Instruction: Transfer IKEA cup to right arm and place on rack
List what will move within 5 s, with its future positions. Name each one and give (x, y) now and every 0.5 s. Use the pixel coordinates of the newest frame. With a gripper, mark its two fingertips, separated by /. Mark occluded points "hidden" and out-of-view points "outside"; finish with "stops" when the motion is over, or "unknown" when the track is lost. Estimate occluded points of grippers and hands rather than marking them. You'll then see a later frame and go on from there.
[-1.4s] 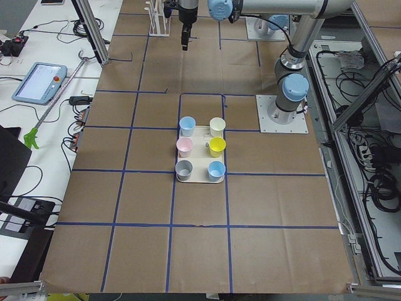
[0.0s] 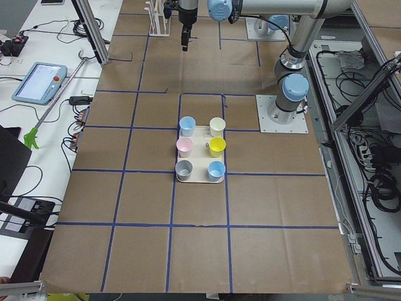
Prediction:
light blue cup: (187, 126) (187, 126) (187, 126) (187, 126) (187, 126) (187, 126) (187, 126) (187, 127) (187, 126) (186, 124) (183, 114)
robot's left gripper: (185, 51)/(188, 39) (185, 56)/(188, 44) (186, 82)/(189, 68) (189, 102)/(191, 87) (188, 113)/(190, 98) (185, 122)/(187, 108) (188, 126)/(190, 111) (188, 126)/(190, 113) (189, 123)/(189, 118) (187, 118)/(187, 118) (184, 106)/(185, 105)
robot's right gripper: outside outside outside outside outside outside outside outside outside outside (177, 3)/(182, 0)

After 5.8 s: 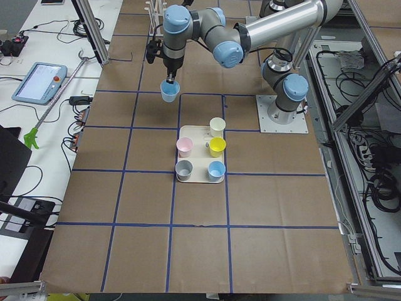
light blue cup: (170, 90) (159, 69) (149, 48) (150, 36) (156, 28) (161, 22) (164, 20) (167, 18) stops
robot's left gripper: (173, 85)/(173, 84) (153, 62)/(153, 61) (152, 41)/(152, 41) (157, 30)/(158, 30) (162, 26)/(162, 26) (172, 22)/(173, 22) (176, 19)/(177, 19) stops
robot's right gripper: outside/(181, 9) outside/(183, 8) outside/(182, 6) outside/(181, 5) outside/(181, 5) outside/(181, 8) outside/(181, 9) outside/(182, 11) (173, 3)/(181, 16) (171, 4)/(179, 18) (167, 8)/(175, 21)

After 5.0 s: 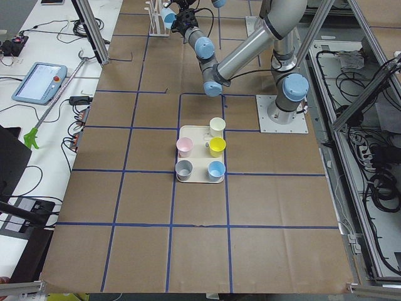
light blue cup: (169, 17) (169, 17) (169, 17) (169, 17) (169, 17) (168, 16) (163, 11) (159, 6) (153, 0) hidden hidden
robot's left gripper: (177, 17)/(177, 17) (177, 17)/(177, 16) (177, 16)/(177, 16) (176, 16)/(177, 16) (174, 16)/(177, 15) (168, 20)/(181, 13) (164, 26)/(179, 17) (155, 35)/(168, 23) (151, 52)/(157, 36) (164, 55)/(167, 41) (184, 48)/(185, 36)
robot's right gripper: (166, 8)/(175, 22) (163, 11)/(171, 24) (162, 13)/(170, 25) (163, 16)/(169, 25) (163, 16)/(170, 25) (163, 15)/(170, 25) (162, 13)/(168, 23) outside/(157, 7) outside outside outside

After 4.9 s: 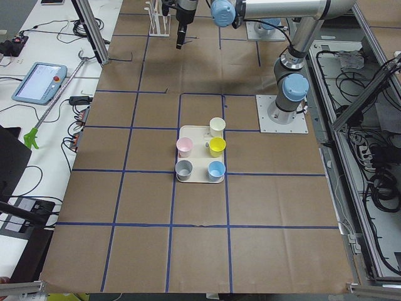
light blue cup: hidden hidden (145, 5) (147, 14) stops
robot's left gripper: (180, 49)/(182, 36) (188, 49)/(190, 37) (191, 54)/(193, 41) (202, 81)/(202, 67) (217, 99)/(217, 84) (219, 109)/(218, 94) (217, 120)/(216, 105) (216, 126)/(216, 112) (216, 127)/(216, 115) (218, 122)/(218, 122) (215, 120)/(215, 119)
robot's right gripper: outside outside (142, 6)/outside (144, 10)/(144, 2) (143, 7)/outside outside outside outside outside outside outside/(165, 0)

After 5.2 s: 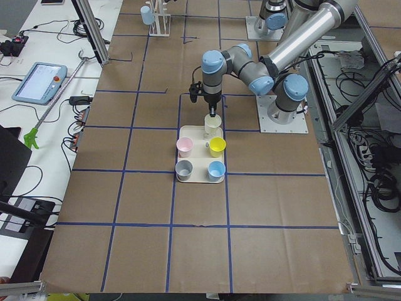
cream cup: (212, 124) (199, 105) (179, 92) (161, 67) (142, 42) (141, 31) (148, 26) (155, 21) (161, 18) (163, 16) (164, 16)
robot's left gripper: (213, 116)/(213, 116) (202, 97)/(202, 96) (179, 82)/(179, 82) (150, 61)/(151, 61) (144, 39)/(144, 39) (151, 28)/(151, 28) (157, 28)/(157, 28) (165, 24)/(165, 24) (171, 20)/(171, 19) (173, 16)/(173, 16) (173, 16)/(173, 16)
robot's right gripper: outside/(166, 1) outside/(167, 3) outside/(167, 4) outside/(169, 4) outside/(174, 9) outside/(174, 10) outside/(174, 10) outside/(175, 11) stops

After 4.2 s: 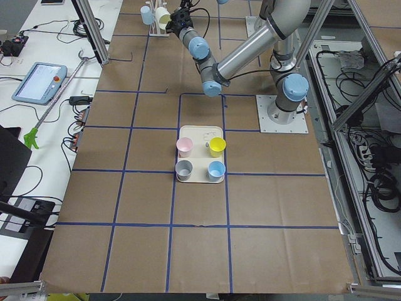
cream cup: (163, 17) (163, 16) (164, 15) (164, 15) (164, 15) (164, 15) (164, 15) (164, 16) (164, 16) (162, 14) (158, 10)
robot's left gripper: (172, 18)/(172, 18) (173, 16)/(173, 16) (173, 16)/(174, 16) (173, 16)/(174, 16) (173, 16)/(174, 16) (173, 16)/(174, 16) (173, 16)/(174, 16) (173, 16)/(174, 15) (170, 16)/(175, 14) (164, 21)/(179, 14) (157, 31)/(173, 22)
robot's right gripper: outside/(175, 13) outside/(175, 13) outside/(175, 14) (163, 5)/(171, 19) (159, 7)/(168, 21) (158, 7)/(167, 22) stops

